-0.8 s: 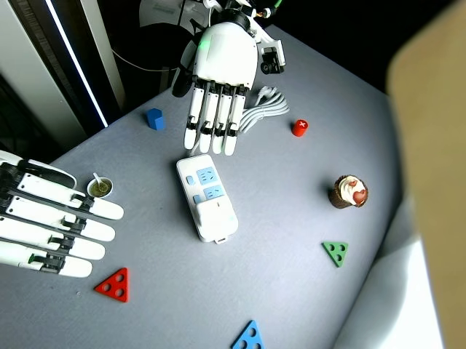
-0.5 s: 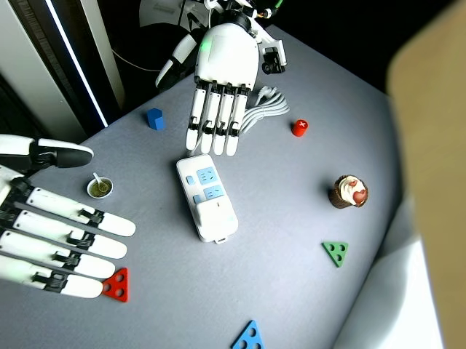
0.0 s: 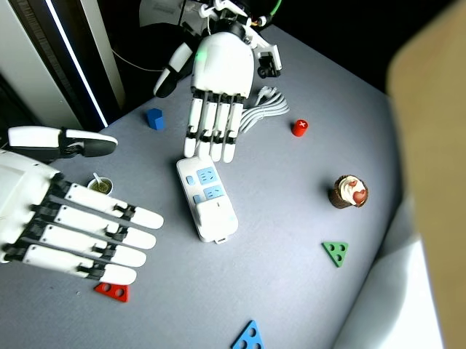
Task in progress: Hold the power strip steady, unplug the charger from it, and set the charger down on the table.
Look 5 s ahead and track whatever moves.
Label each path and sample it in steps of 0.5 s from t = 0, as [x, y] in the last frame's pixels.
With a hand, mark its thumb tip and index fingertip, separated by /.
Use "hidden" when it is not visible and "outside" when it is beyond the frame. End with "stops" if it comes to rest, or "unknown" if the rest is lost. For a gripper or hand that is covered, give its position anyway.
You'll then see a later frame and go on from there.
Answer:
left robot hand: [116, 145]/[162, 222] [137, 157]/[178, 234] [151, 177]/[192, 242] [168, 184]/[206, 234] [188, 180]/[220, 226] [198, 182]/[229, 229] [209, 184]/[239, 233] [215, 186]/[244, 236] [212, 191]/[242, 239] [211, 191]/[242, 238] [211, 191]/[240, 235]
right robot hand: [157, 95]/[189, 156] [156, 111]/[186, 170] [156, 122]/[185, 181] [155, 125]/[184, 182] stops

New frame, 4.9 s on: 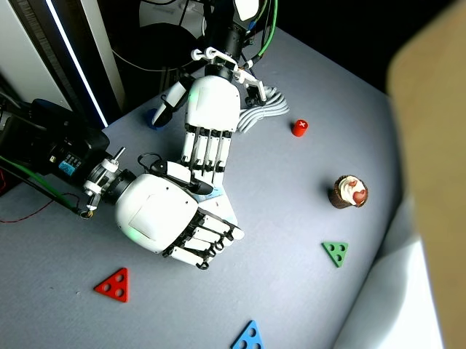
white charger: [213, 216] [211, 217] [208, 217] [210, 214] [214, 209] hidden hidden hidden [173, 235] stops
left robot hand: [212, 190]/[242, 235] [208, 196]/[230, 235] [205, 200]/[221, 235] [207, 198]/[223, 232] [203, 199]/[221, 231] [174, 217]/[195, 247] [145, 236]/[169, 263] [122, 250]/[148, 276] [136, 236]/[177, 277] [146, 216]/[189, 281] [129, 205]/[176, 266]
right robot hand: [155, 126]/[183, 182] [154, 126]/[181, 182] [154, 126]/[180, 182] [154, 126]/[180, 182] [154, 126]/[180, 182] [154, 126]/[180, 182] [154, 126]/[180, 182] [154, 126]/[180, 182] [154, 126]/[180, 182] [154, 126]/[180, 182] [159, 118]/[193, 176]

